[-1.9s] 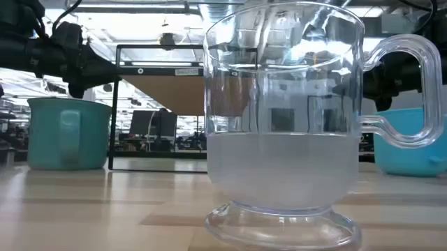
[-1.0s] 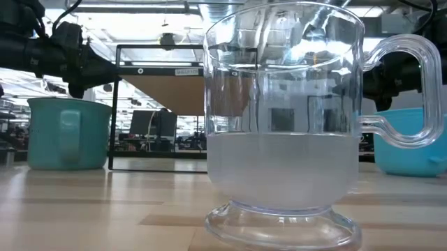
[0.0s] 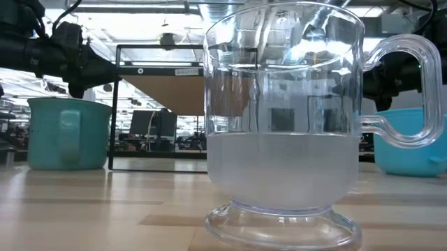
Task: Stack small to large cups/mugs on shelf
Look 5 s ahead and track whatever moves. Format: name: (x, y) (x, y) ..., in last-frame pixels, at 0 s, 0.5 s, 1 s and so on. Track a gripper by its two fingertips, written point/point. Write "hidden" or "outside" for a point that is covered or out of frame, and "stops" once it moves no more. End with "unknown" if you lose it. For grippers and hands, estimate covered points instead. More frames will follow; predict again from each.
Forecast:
robot's left gripper: (121, 78)/(122, 73) (121, 78)/(122, 73) (121, 78)/(122, 73) (121, 78)/(122, 73) (121, 78)/(122, 73) (121, 78)/(122, 73) (121, 77)/(122, 72) (122, 76)/(122, 71) (120, 45)/(119, 35) outside (90, 22)/(85, 8)

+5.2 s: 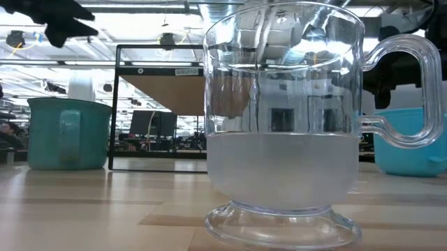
large green mug: (70, 133) (70, 133) (70, 133) (70, 133) (70, 133) (70, 133) (70, 133) (70, 133) (69, 134) (73, 131) (80, 100)
robot's left gripper: (99, 34)/(96, 21) (124, 37)/(124, 25) (122, 46)/(127, 39) (123, 55)/(125, 47) (97, 71)/(98, 57) (82, 84)/(79, 74) (75, 107)/(72, 101) (71, 116)/(69, 111) (72, 128)/(71, 125) (76, 127)/(76, 126) (63, 106)/(63, 105)
robot's right gripper: (336, 77)/(336, 79) (345, 78)/(346, 80) (357, 88)/(359, 90) (357, 95)/(359, 96) stops

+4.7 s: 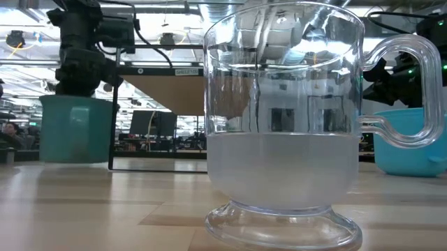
large green mug: (76, 129) (83, 80) (113, 31) (189, 29) (198, 43) (208, 58) (216, 65) (218, 67) stops
robot's left gripper: (79, 122)/(79, 122) (71, 89)/(71, 89) (111, 36)/(111, 36) (175, 31)/(175, 31) (199, 52)/(199, 52) (193, 59)/(194, 59) (192, 77)/(192, 77) (190, 78)/(191, 78) (193, 82)/(193, 82) (187, 84)/(194, 83) (187, 84)/(198, 82)

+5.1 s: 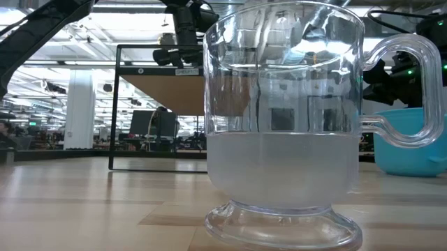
robot's left gripper: (187, 83)/(198, 81) (188, 72)/(199, 69) (170, 35)/(180, 31) outside (149, 4)/(154, 1) (148, 34)/(152, 31) (139, 75)/(143, 71) (133, 84)/(136, 81) (134, 85)/(137, 82) stops
robot's right gripper: (357, 96)/(359, 97) (357, 96)/(359, 97) (353, 96)/(354, 97) (352, 95)/(354, 97) (343, 59)/(344, 60) (351, 27)/(351, 29) (345, 22)/(343, 30) (364, 32)/(362, 45) (382, 50)/(387, 58) (370, 57)/(374, 65) (354, 48)/(366, 70)

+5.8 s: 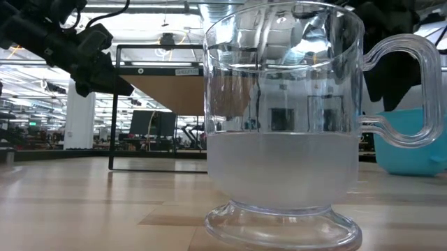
bright blue cup: (414, 142) (420, 143) (420, 143) (420, 143) (414, 133) (407, 121) (340, 93) (274, 65) (255, 54) (250, 56) (247, 66)
robot's left gripper: (130, 93)/(132, 90) (129, 95)/(131, 92) (127, 98)/(128, 95) (125, 100)/(127, 98) stops
robot's right gripper: (373, 102)/(388, 112) (378, 86)/(389, 94) (397, 98)/(406, 102) (404, 124)/(411, 124) (414, 127)/(414, 127) (393, 102)/(393, 102) (332, 54)/(333, 54) (267, 50)/(267, 50) (249, 37)/(249, 38) (244, 51)/(244, 51) (243, 53)/(243, 54)

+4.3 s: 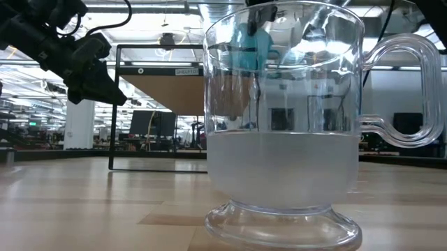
bright blue cup: (251, 49) (247, 66) (246, 67) (245, 66) (242, 65) (242, 63) (236, 64) (232, 63) (228, 62) stops
robot's right gripper: (248, 37)/(248, 37) (243, 54)/(243, 55) (240, 54)/(240, 54) (238, 53)/(238, 54) (234, 52)/(234, 54) (229, 51)/(229, 53) (223, 48)/(223, 50) (215, 44)/(215, 46) (207, 39)/(208, 41) (206, 40)/(207, 42) (204, 27)/(204, 29)

